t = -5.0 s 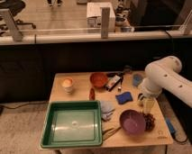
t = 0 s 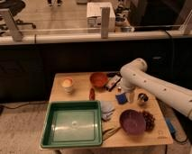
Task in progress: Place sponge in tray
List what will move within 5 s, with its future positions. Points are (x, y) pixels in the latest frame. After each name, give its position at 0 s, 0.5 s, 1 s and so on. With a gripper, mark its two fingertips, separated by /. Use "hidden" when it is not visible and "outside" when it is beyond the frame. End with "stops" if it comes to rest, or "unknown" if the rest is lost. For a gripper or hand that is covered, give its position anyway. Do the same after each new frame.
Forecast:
robot's right gripper: (131, 102)/(119, 86) (130, 103)/(118, 88) (129, 104)/(117, 90) (128, 105)/(116, 91) (127, 106)/(115, 93) (125, 106)/(115, 94) (124, 106)/(114, 95) (123, 106)/(114, 96) (123, 106)/(114, 96) (121, 105)/(114, 97) (120, 100)/(117, 98)

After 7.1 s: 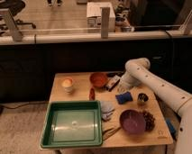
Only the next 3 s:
robot's right gripper: (123, 93)/(120, 90) (124, 98)/(117, 90) (125, 97)/(116, 87) (126, 97)/(117, 85) (130, 101)/(120, 86) (130, 104)/(121, 89) (129, 105)/(122, 90)

